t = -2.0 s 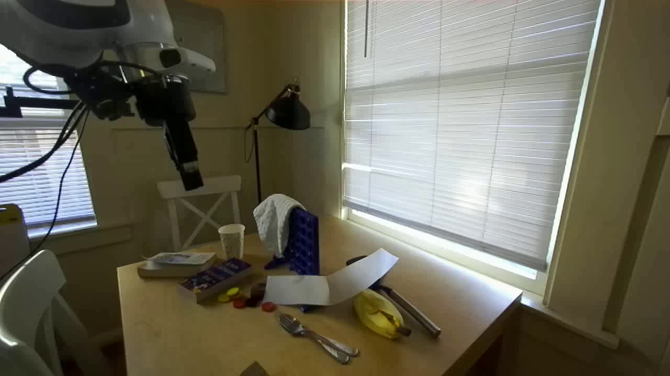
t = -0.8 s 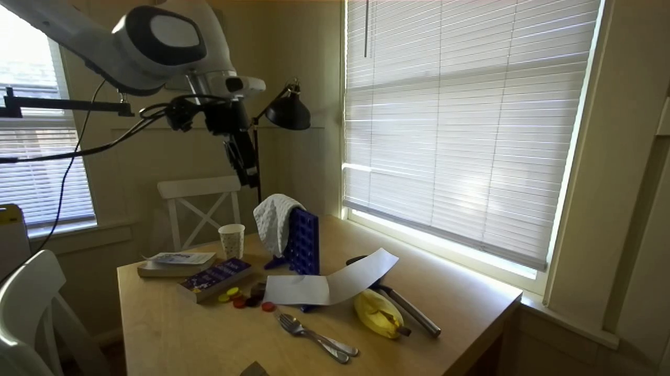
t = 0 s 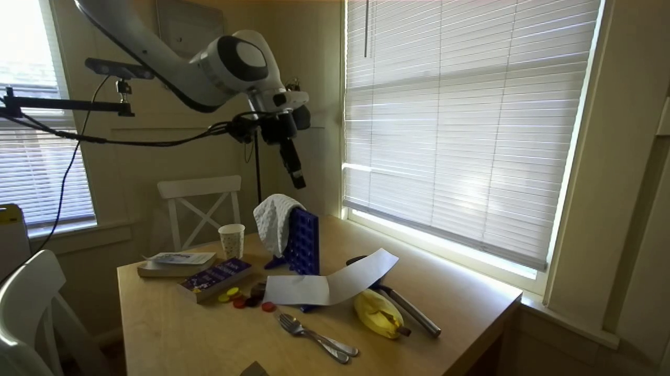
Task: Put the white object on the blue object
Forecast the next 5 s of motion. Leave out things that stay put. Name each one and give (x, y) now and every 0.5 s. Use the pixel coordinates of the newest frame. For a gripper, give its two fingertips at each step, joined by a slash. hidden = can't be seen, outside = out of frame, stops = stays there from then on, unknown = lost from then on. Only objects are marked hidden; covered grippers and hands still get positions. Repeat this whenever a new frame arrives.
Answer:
gripper: (303, 187)/(300, 187) (331, 213)/(330, 210) (341, 240)/(337, 234) (350, 252)/(340, 244) (350, 263)/(339, 250) (354, 267)/(343, 253) (353, 272)/(343, 259) (355, 280)/(345, 268) (355, 283)/(345, 271) (355, 288)/(346, 275) (352, 275)/(349, 271)

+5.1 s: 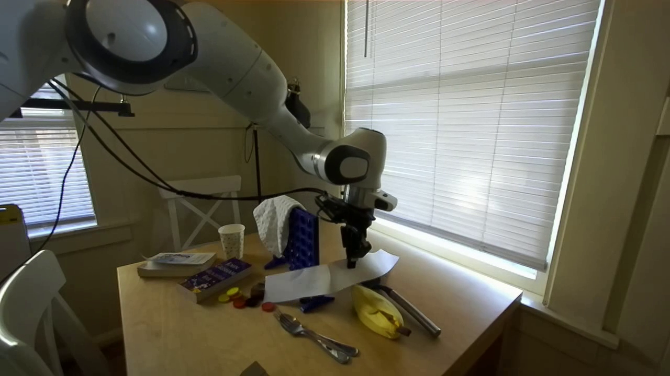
white paper strip: (332, 277) (324, 254) (324, 211) (312, 207) (299, 210) (287, 212) (293, 220) (300, 235) (309, 247) stops
gripper: (351, 269)/(350, 267) (354, 245)/(354, 245) (353, 181)/(352, 181) (304, 158)/(303, 159) (284, 173)/(284, 173) (288, 185)/(288, 185) (296, 191)/(296, 192) (300, 201)/(300, 201) (298, 192)/(297, 198) (300, 171)/(297, 180) (342, 169)/(335, 171)

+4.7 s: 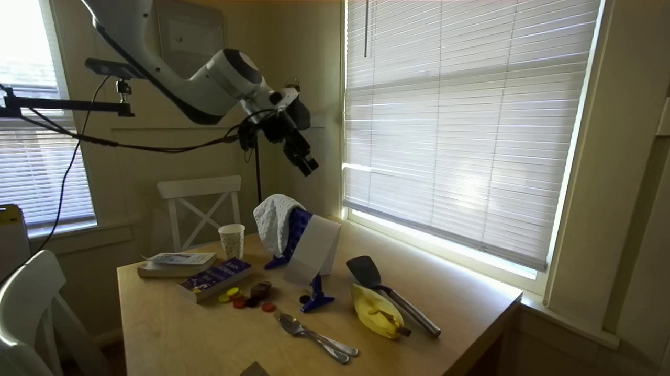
gripper: (316, 168)/(310, 174) (353, 186)/(349, 183) (357, 219)/(357, 217) (355, 235)/(355, 235) (339, 229)/(339, 229) (335, 223)/(335, 222) (330, 219)/(330, 219) (325, 215)/(326, 215) (323, 216)/(323, 216) (335, 209)/(335, 209) (341, 172)/(341, 172)

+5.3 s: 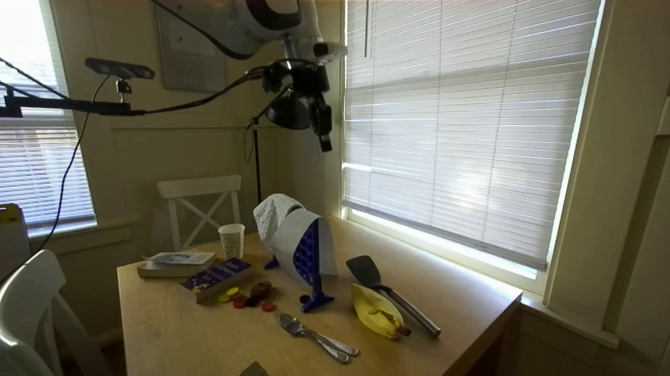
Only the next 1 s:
gripper: (329, 151)/(328, 151) (289, 120)/(277, 123) (284, 124)/(264, 127)

